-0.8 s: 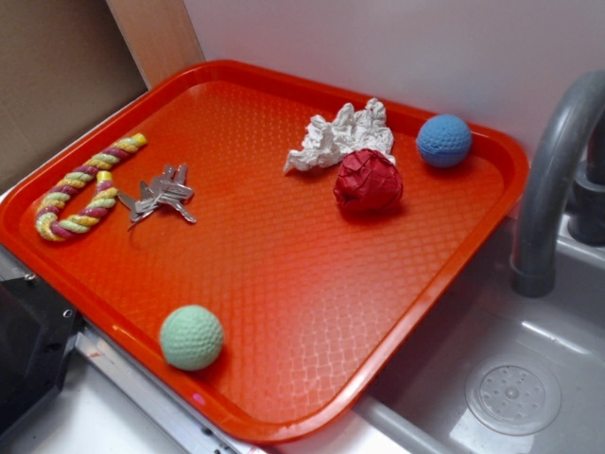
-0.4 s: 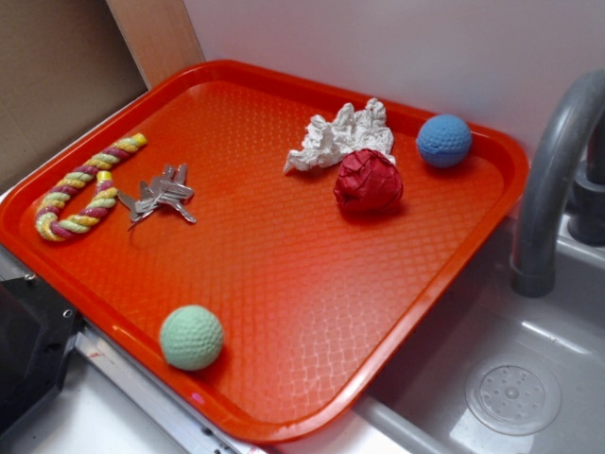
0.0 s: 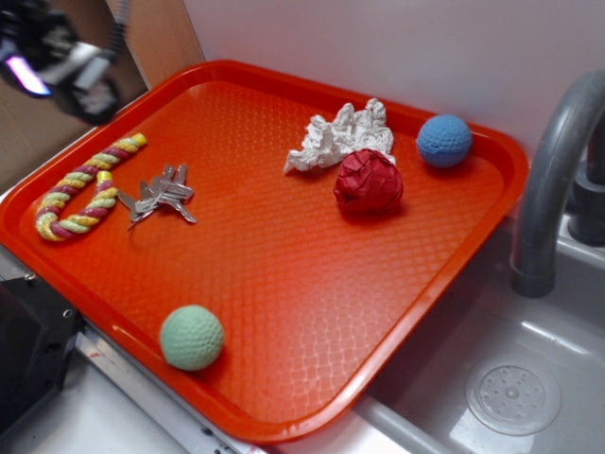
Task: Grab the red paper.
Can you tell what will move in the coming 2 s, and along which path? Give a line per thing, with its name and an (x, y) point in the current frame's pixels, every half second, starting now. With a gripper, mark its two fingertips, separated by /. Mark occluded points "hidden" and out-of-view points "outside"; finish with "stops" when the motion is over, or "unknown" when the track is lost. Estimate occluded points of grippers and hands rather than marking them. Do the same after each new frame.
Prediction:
red crumpled paper ball: (368, 182) (370, 181) (372, 181) (375, 178) (356, 176)
robot's right gripper: (78, 68)/(127, 82) (258, 132)/(315, 144) (353, 147)/(412, 161) (392, 157)/(448, 177) (379, 165)/(428, 188)

